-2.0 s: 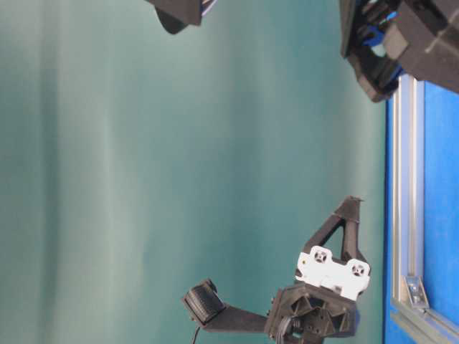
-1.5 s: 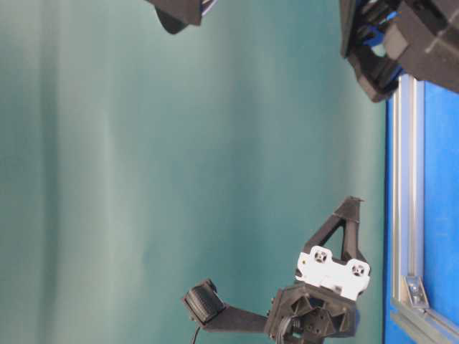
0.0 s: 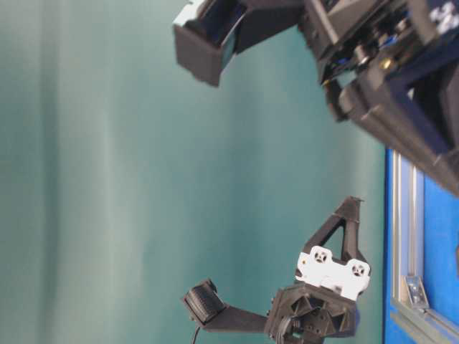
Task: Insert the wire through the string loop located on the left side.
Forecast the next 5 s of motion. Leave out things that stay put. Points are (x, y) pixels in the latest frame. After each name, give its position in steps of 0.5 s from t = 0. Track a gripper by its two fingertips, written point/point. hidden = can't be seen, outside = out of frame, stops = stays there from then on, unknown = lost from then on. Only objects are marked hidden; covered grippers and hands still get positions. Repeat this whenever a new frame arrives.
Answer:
left gripper: (357, 199)/(354, 197) (357, 199)/(354, 197) (357, 199)/(354, 197) (357, 199)/(354, 197) (357, 199)/(354, 197) (357, 199)/(354, 197) (357, 199)/(354, 197) (357, 199)/(354, 197) (353, 234)/(350, 233) outside outside

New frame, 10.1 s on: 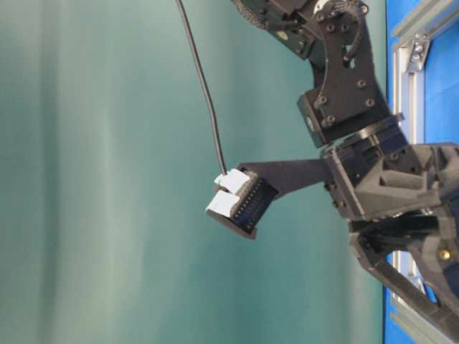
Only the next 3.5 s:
right gripper: outside outside outside outside outside (241, 342)/(245, 340) (227, 336)/(232, 333) (227, 336)/(232, 333)

